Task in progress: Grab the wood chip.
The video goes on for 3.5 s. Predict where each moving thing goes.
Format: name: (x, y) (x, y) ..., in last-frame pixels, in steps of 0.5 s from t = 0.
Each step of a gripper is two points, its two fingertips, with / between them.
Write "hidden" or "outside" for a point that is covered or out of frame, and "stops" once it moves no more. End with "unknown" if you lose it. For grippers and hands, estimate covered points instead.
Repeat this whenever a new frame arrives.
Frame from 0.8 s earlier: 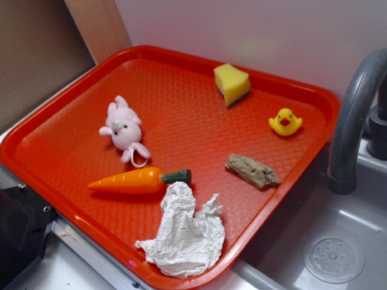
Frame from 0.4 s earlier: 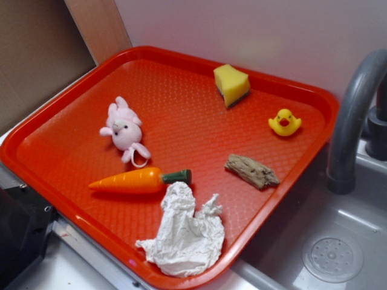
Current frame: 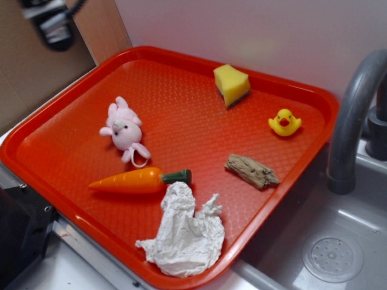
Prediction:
brown wood chip: (252, 171) (252, 171) (252, 171) (253, 170) (258, 167) (260, 164) (216, 127) (121, 56)
yellow rubber duck: (285, 123) (285, 123) (285, 123) (286, 123) (289, 120) (292, 118) stops
black robot gripper: (63, 45)/(82, 0) (146, 93)/(173, 51) (194, 157)/(244, 120) (218, 172)/(262, 133) (237, 177)/(267, 145) (251, 180)/(268, 155) (214, 144)/(227, 120) (130, 71)/(134, 48)

